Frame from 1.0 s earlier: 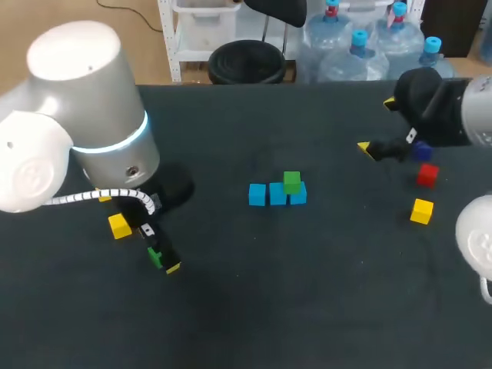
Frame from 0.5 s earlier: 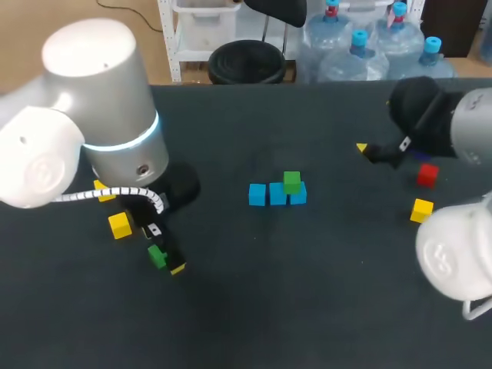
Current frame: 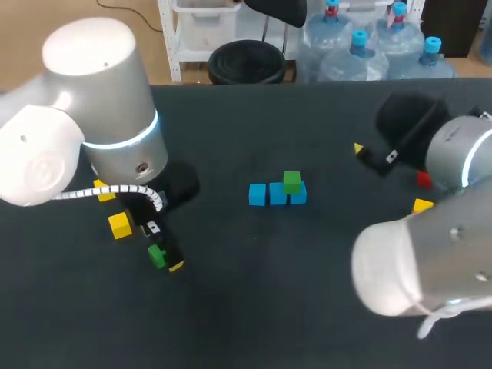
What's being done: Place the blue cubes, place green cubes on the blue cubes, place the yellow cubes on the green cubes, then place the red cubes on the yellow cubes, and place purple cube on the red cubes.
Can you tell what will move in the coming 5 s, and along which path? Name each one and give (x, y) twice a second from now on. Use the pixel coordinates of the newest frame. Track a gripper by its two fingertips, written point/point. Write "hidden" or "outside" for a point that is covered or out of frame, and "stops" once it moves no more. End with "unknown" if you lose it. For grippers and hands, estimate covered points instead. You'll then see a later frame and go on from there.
robot's left gripper: (151, 233)/(173, 266) (152, 231)/(175, 264) (153, 230)/(175, 263) (152, 229)/(174, 262) (154, 228)/(175, 261) (156, 231)/(177, 263) (158, 230)/(179, 263) (161, 229)/(181, 262) stops
robot's right gripper: (362, 146)/(397, 108) (360, 144)/(400, 110) (357, 144)/(399, 113) (356, 144)/(397, 113) (356, 144)/(397, 112) (388, 139)/(423, 102) (425, 122)/(458, 86) (441, 109)/(479, 73) outside (456, 96)/outside (413, 49)/(461, 14)

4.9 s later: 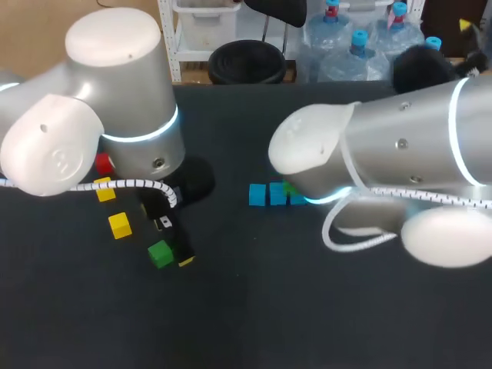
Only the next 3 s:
robot's right gripper: (418, 59)/(466, 25) (443, 14)/outside outside outside outside outside outside

